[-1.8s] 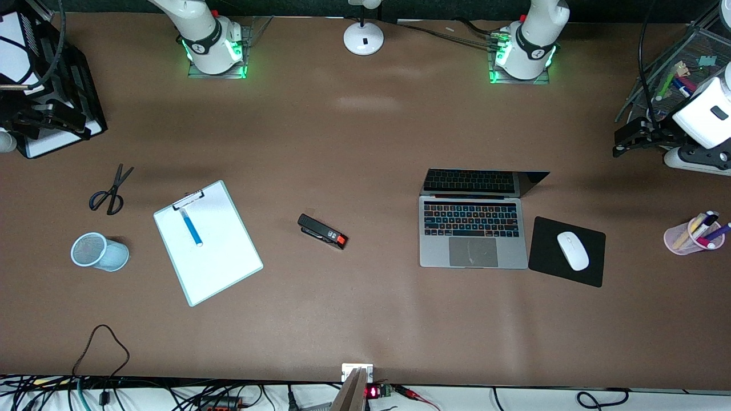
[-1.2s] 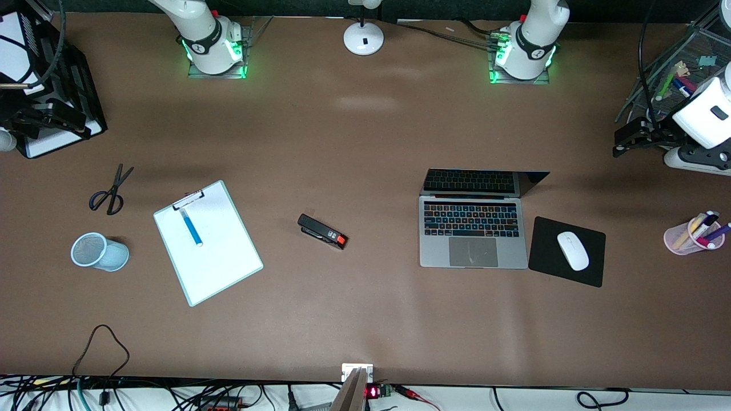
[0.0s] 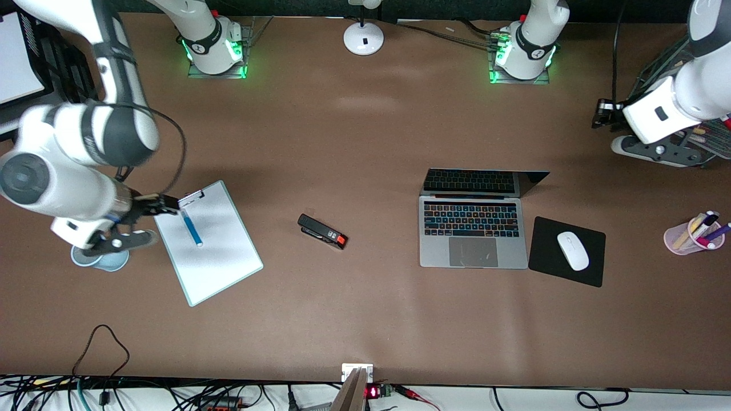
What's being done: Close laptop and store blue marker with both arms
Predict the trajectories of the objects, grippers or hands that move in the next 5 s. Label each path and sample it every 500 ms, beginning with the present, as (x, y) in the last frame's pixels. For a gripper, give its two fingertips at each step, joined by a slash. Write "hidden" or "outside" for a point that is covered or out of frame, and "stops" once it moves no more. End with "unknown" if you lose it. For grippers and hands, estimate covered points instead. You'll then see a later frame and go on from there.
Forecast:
robot's left gripper: (588, 126)/(607, 130) (534, 132)/(534, 132) (493, 160)/(493, 160) (487, 190)/(487, 190) (482, 217)/(483, 217) (476, 239)/(476, 239) (470, 248)/(470, 248) (469, 249)/(469, 249) (468, 250)/(468, 251) (473, 247)/(473, 247) (498, 205)/(501, 206)
robot's right gripper: (135, 220)/(173, 212) (158, 237)/(192, 226) (164, 250)/(195, 234) (171, 253)/(197, 238) (180, 247)/(200, 235) (186, 243)/(202, 233) stops

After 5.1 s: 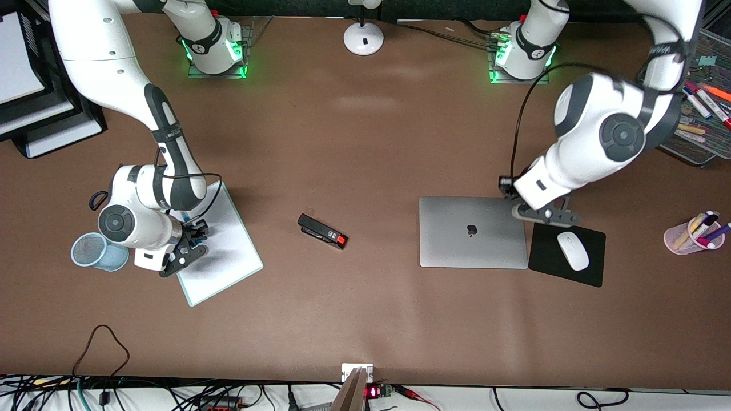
blue marker: (191, 227) (191, 227) (190, 227) (168, 229) (142, 231) (115, 234) (96, 231) (86, 235) (76, 239) (83, 240) (86, 241)
robot's left gripper: (502, 198)/(505, 199) (521, 164)/(549, 170) (567, 156)/(612, 164) (584, 166)/(630, 172) (598, 153)/(643, 159) (593, 149)/(638, 155) (597, 147)/(642, 153) (597, 147)/(643, 153) (595, 150)/(641, 155) (590, 143)/(636, 150) (591, 145)/(637, 151)
robot's right gripper: (191, 244)/(203, 237) (194, 243)/(201, 238) (195, 243)/(200, 240) (181, 257)/(186, 253) (148, 254)/(154, 248) (120, 240)/(123, 233) (105, 232)/(107, 225) (81, 236)/(84, 229) (78, 242)/(81, 236) (86, 242)/(88, 235) (90, 241)/(93, 235)

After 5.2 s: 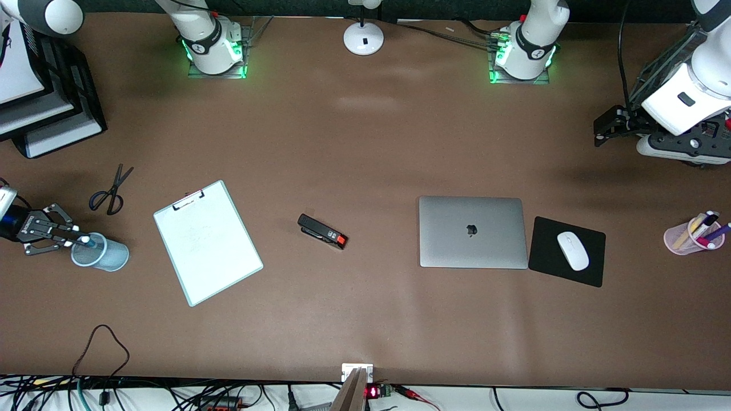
blue marker: (87, 241) (90, 244) (92, 247) (93, 248) (98, 250) stops
robot's right gripper: (89, 243)/(92, 237) (87, 249)/(91, 243) (96, 249)/(99, 243) (95, 251)/(98, 245) (89, 258)/(100, 238) (64, 258)/(80, 224) (41, 244)/(54, 205) (55, 233)/(73, 191) (101, 212)/(127, 180) (115, 179)/(153, 164) (74, 173)/(117, 172)

